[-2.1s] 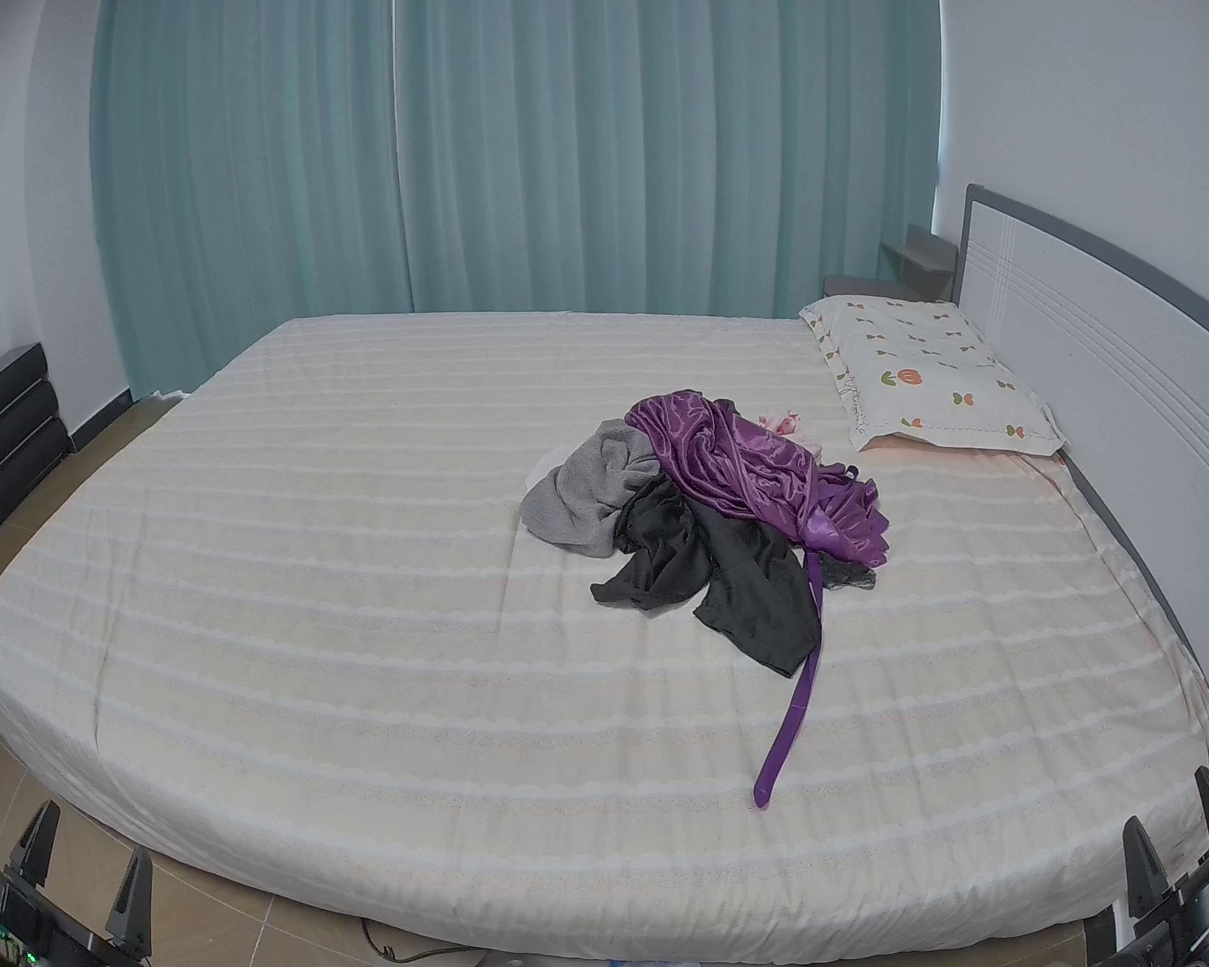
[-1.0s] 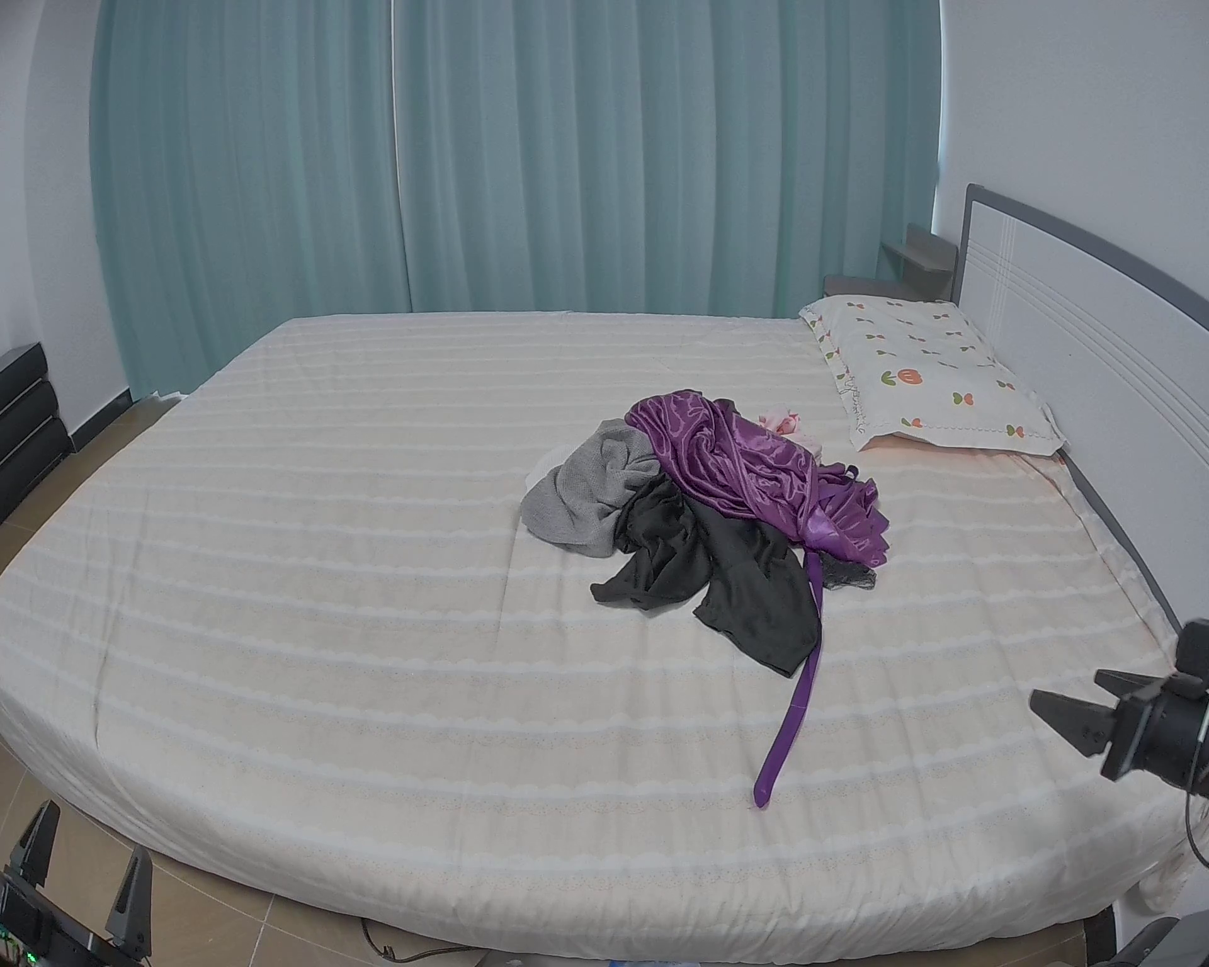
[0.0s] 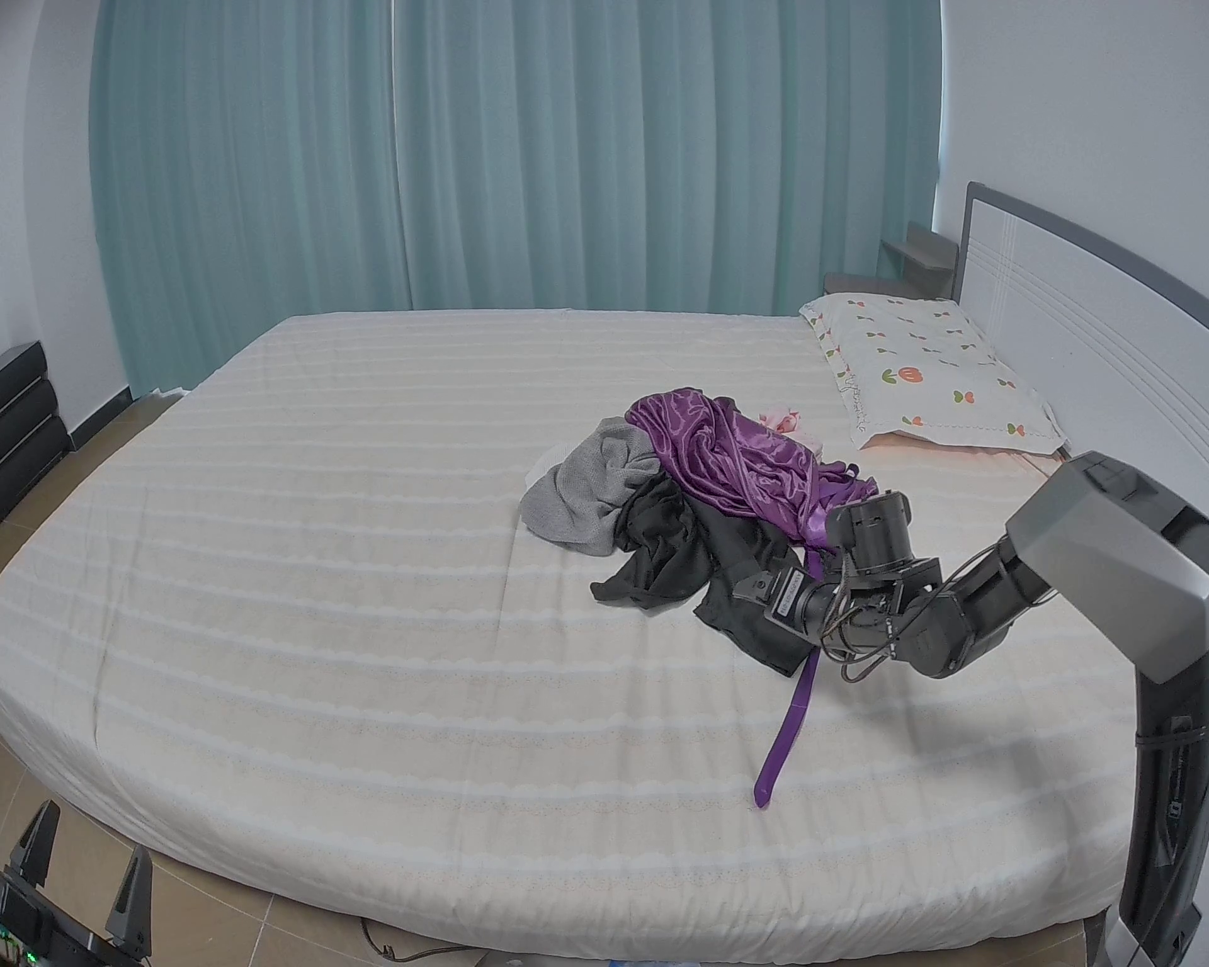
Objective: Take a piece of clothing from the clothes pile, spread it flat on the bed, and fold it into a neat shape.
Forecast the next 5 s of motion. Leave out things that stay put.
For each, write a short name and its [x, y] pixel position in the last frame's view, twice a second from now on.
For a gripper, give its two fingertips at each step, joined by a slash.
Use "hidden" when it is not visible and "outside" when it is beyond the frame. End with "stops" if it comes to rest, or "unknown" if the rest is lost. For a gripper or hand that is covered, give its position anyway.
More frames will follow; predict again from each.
black T-shirt: [714, 565] [714, 565] [713, 562] [709, 560] [705, 559] [705, 563] [714, 563] [726, 576] [738, 590] [749, 601] [752, 602]
robot's left gripper: [55, 804]/[140, 848] [55, 804]/[140, 848] [55, 804]/[140, 848] [55, 804]/[140, 848] [56, 804]/[140, 848] [56, 804]/[140, 848] [55, 804]/[140, 848] [55, 804]/[140, 848] [57, 802]/[145, 853] [20, 770]/[94, 812] [73, 738]/[155, 797]
robot's right gripper: [742, 593]/[809, 632] [739, 627]/[803, 666] [745, 612]/[808, 653] [758, 631]/[762, 633] [747, 627]/[751, 630] [763, 626]/[767, 630] [788, 570]/[792, 573] [810, 564]/[814, 567] [825, 550]/[828, 553] [840, 549]/[842, 552] [848, 556]/[851, 559]

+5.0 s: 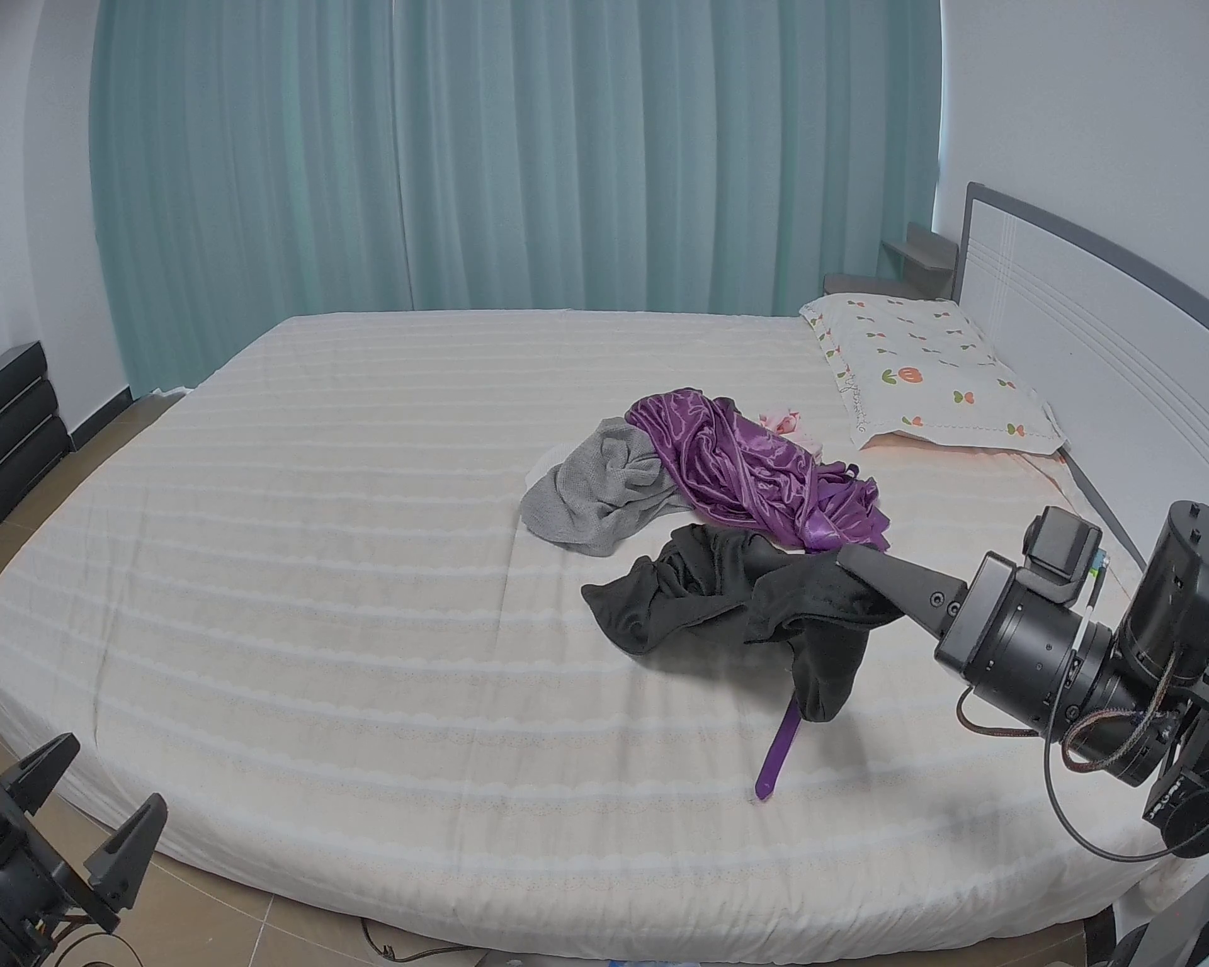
black T-shirt: [752, 602] [752, 604] [751, 605] [748, 600] [747, 605] [751, 612] [754, 617] [754, 626] [737, 620] [722, 643] [706, 666]
robot's left gripper: [73, 738]/[155, 797] [152, 726]/[240, 773] [268, 719]/[358, 753] [389, 723]/[482, 744] [507, 680]/[602, 692] [548, 687]/[637, 700] [581, 658]/[659, 668] [563, 661]/[568, 661] [488, 560]/[494, 559] [425, 534]/[431, 531] [436, 631]/[441, 628]
robot's right gripper: [848, 556]/[851, 559] [848, 558]/[851, 561] [846, 556]/[849, 559] [842, 528]/[844, 531] [828, 525]/[831, 528] [826, 521]/[828, 524] [841, 525]/[843, 527] [858, 526]/[860, 529] [853, 400]/[855, 404] [850, 449]/[853, 453] [841, 567]/[844, 570]

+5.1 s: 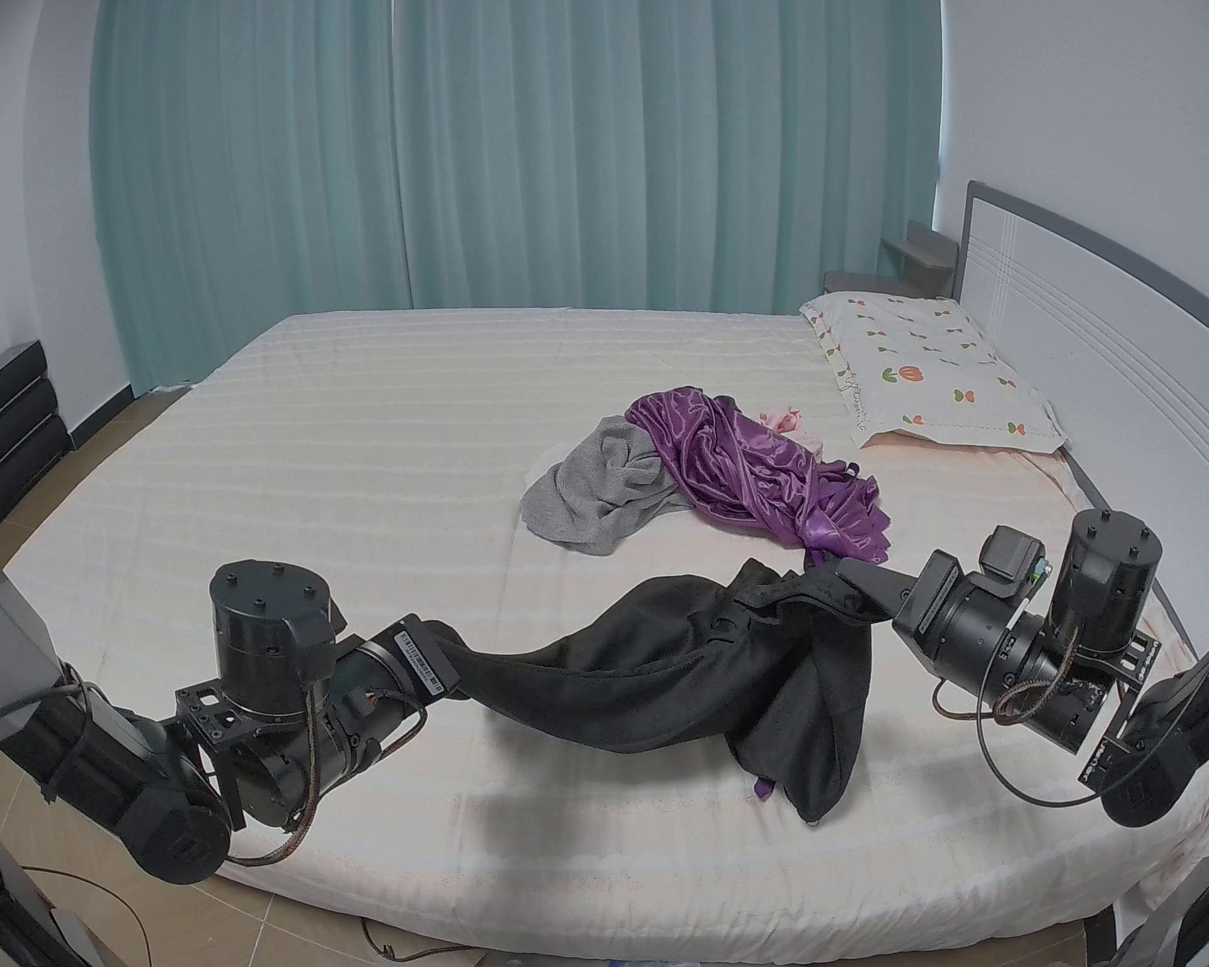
black T-shirt: [703, 671] [703, 664] [698, 651] [704, 649] [723, 652] [741, 654] [748, 659] [747, 662] [746, 664] [735, 660] [701, 613]
robot's left gripper: [436, 634]/[442, 631] [445, 643]/[450, 640] [442, 636]/[447, 633] [435, 628]/[440, 625] [435, 627]/[440, 624] [439, 631]/[444, 628] [442, 634]/[447, 631] [444, 638]/[449, 634] [440, 645]/[445, 642] [430, 635]/[435, 632] [359, 576]/[364, 573]
robot's right gripper: [845, 569]/[848, 572] [848, 572]/[851, 575] [849, 572]/[852, 575] [859, 561]/[862, 564] [867, 556]/[869, 560] [872, 548]/[875, 551] [873, 539]/[875, 543] [871, 543]/[874, 547] [873, 547]/[875, 551] [886, 537]/[888, 541] [970, 483]/[971, 488]

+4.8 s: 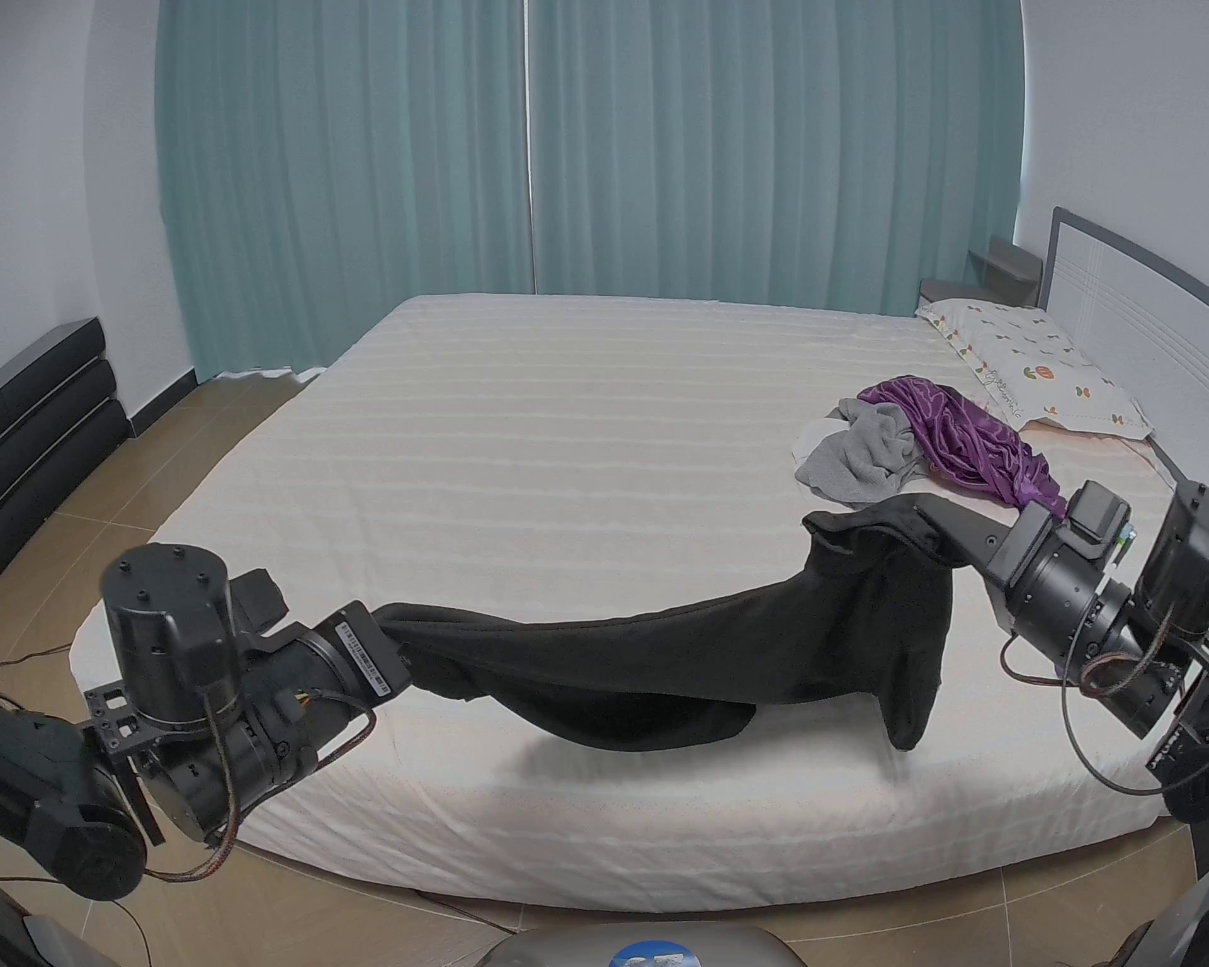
black T-shirt: [710, 648] [690, 573] [674, 553] [663, 580] [652, 614] [641, 665] [633, 704] [630, 711] stops
robot's left gripper: [404, 616]/[410, 613] [311, 531]/[317, 527] [342, 403]/[348, 398] [412, 422]/[417, 417] [429, 432]/[434, 429] [448, 462]/[452, 459] [460, 526]/[477, 515] [419, 555]/[480, 507] [408, 600]/[471, 555] [392, 634]/[447, 570] [394, 673]/[437, 595]
robot's right gripper: [924, 505]/[926, 508] [1050, 374]/[1050, 380] [1004, 265]/[1006, 271] [889, 313]/[892, 317] [859, 362]/[863, 366] [826, 420]/[829, 424] [791, 479]/[815, 499] [801, 471]/[856, 512] [797, 556]/[854, 591] [774, 577]/[836, 609] [740, 647]/[814, 659]

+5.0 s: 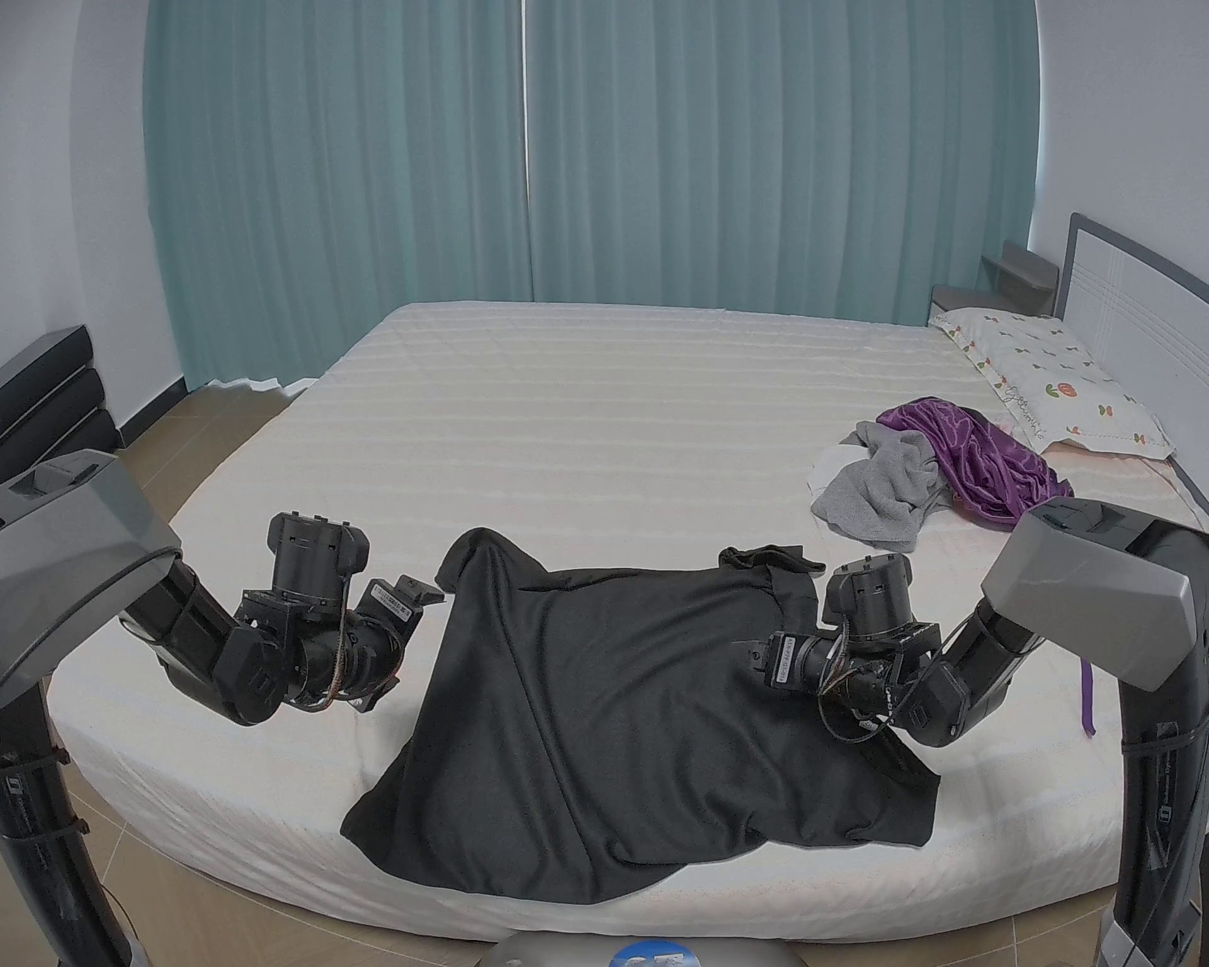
black T-shirt: [627, 718] [627, 718] [633, 714] [637, 712] [637, 712] [637, 712] [637, 712] [637, 678] [637, 671] [625, 675] [616, 674]
robot's left gripper: [393, 674]/[435, 596] [386, 677]/[428, 598] [387, 685]/[429, 607] [387, 688]/[429, 610] [387, 695]/[429, 618] [377, 715]/[422, 636] [379, 740]/[424, 661] [380, 739]/[425, 659] [381, 736]/[425, 654] [381, 734]/[427, 653] [374, 754]/[420, 674]
robot's right gripper: [740, 647]/[814, 658] [785, 657]/[796, 658] [856, 599]/[859, 600] [895, 586]/[898, 587] [866, 579]/[915, 618] [889, 635]/[926, 684] [890, 664]/[926, 713] [886, 669]/[923, 718] stops

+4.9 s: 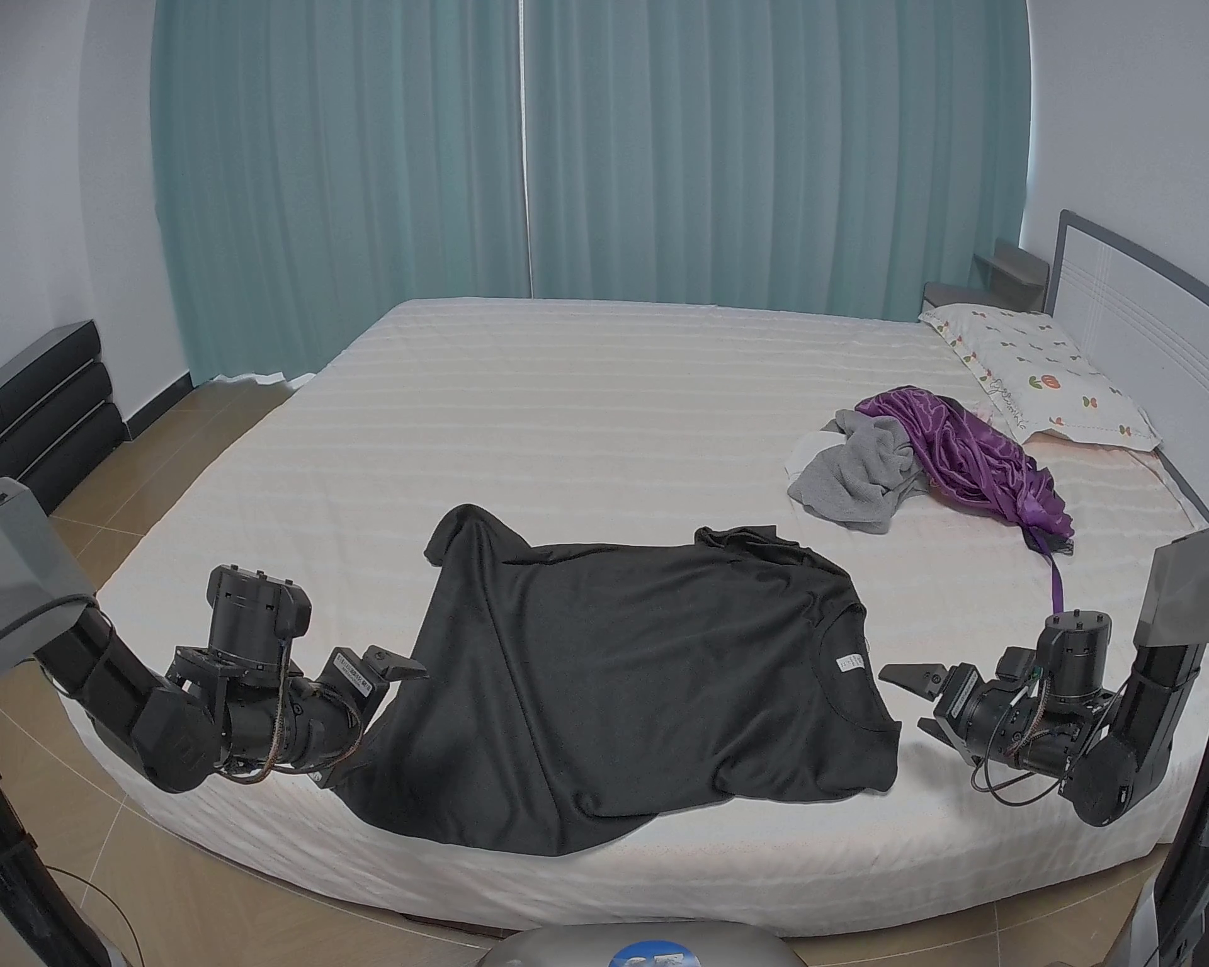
black T-shirt: [616, 678] [619, 656] [620, 644] [620, 642] [618, 641] [616, 640] [614, 638] [614, 637] [609, 632] [608, 612] [603, 610]
robot's left gripper: [375, 751]/[421, 671] [361, 765]/[410, 689] [344, 787]/[401, 725] [341, 768]/[398, 712] [349, 733]/[354, 728] [320, 725]/[324, 721] [316, 710]/[319, 707] [310, 704]/[314, 701] [311, 696]/[315, 693] [310, 672]/[313, 668] [314, 670]/[316, 666]
robot's right gripper: [884, 674]/[921, 722] [884, 675]/[921, 724] [883, 677]/[921, 725] [880, 676]/[919, 724] [879, 678]/[917, 726] [880, 679]/[919, 727] [875, 694]/[916, 740] [858, 718]/[870, 730] [860, 670]/[862, 673] [849, 574]/[852, 576] [803, 531]/[845, 576]

